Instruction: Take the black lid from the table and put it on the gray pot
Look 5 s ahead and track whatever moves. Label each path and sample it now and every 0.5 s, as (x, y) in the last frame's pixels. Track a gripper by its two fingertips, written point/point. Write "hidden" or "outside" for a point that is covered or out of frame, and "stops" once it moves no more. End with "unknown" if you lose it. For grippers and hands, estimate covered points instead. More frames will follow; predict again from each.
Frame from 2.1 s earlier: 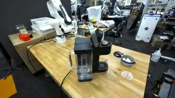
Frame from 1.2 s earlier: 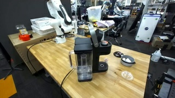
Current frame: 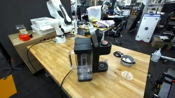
gripper: (164, 28)/(161, 30) (148, 34)/(145, 37) (145, 35)/(142, 38) (144, 35)/(141, 38) (136, 37)/(133, 40) (130, 37)/(127, 40) (130, 37)/(127, 40) (125, 35)/(122, 38) (124, 39)/(121, 42) (123, 44)/(119, 46) (123, 45)/(119, 47)

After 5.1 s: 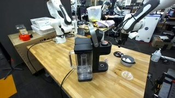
black lid: (118, 54) (118, 54) (118, 54) (118, 54) (118, 54) (118, 54) (118, 54) (118, 54) (119, 54) (119, 51) (120, 50)
gripper: (123, 45)/(119, 47) (124, 47)/(120, 50) (121, 50)/(118, 52) (120, 50)/(117, 53) (121, 50)/(117, 52) (121, 52)/(117, 54) (120, 52)/(117, 53) (119, 52)/(118, 53) (119, 52)/(118, 53) (120, 49)/(119, 50) (120, 47)/(118, 48)

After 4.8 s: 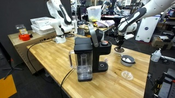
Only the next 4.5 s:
black lid: (119, 50) (120, 50) (123, 51) (125, 53) (127, 56) (128, 56) (128, 58) stops
gripper: (120, 48)/(119, 48) (121, 48)/(119, 48) (124, 49)/(122, 50) (126, 51)/(125, 52) (128, 53)/(127, 54) (128, 53)/(127, 54) (128, 55)/(127, 56) (127, 55)/(126, 57) (128, 53)/(125, 56) (129, 50)/(125, 53)

